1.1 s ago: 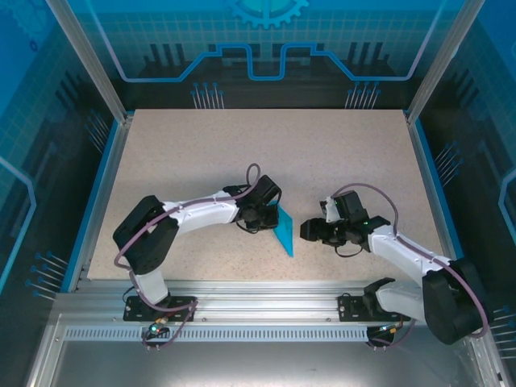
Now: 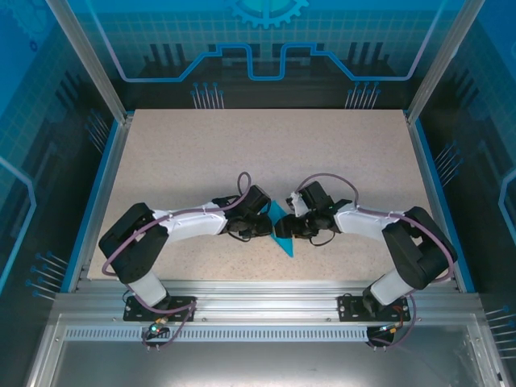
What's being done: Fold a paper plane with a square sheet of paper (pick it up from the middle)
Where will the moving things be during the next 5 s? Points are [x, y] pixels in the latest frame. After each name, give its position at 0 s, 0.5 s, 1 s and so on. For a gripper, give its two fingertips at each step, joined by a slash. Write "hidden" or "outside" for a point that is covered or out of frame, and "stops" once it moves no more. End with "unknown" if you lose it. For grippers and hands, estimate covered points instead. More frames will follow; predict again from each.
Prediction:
teal folded paper plane: [279, 225] [279, 225] [278, 225] [281, 221] [306, 200] [314, 191] [323, 181] [329, 174] stops
robot's left gripper: [264, 231]/[268, 230] [259, 233]/[263, 233] [258, 233]/[263, 232] [248, 229]/[253, 228] [235, 228]/[242, 226] [231, 225]/[240, 222] [230, 225]/[239, 222] [227, 225]/[237, 222] [222, 224]/[234, 220] [167, 207]/[196, 197] [147, 201]/[177, 192]
robot's right gripper: [276, 234]/[287, 234] [272, 237]/[283, 235] [275, 237]/[283, 235] [283, 232]/[283, 232] [317, 204]/[317, 204] [327, 179]/[328, 179] [322, 183]/[331, 183] [325, 169]/[338, 168] [339, 177]/[355, 180] [359, 176]/[390, 178] [347, 186]/[376, 185]

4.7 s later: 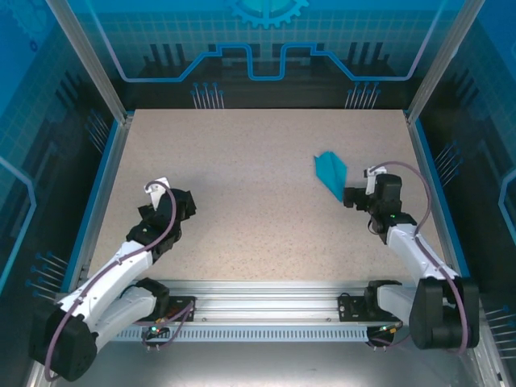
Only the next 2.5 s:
robot's left gripper: [152, 205]/[181, 195] [153, 200]/[181, 195] [161, 183]/[189, 180] [166, 183]/[192, 181] stops
robot's right gripper: [350, 190]/[379, 190] [344, 182]/[371, 181] [335, 181]/[362, 178] stops

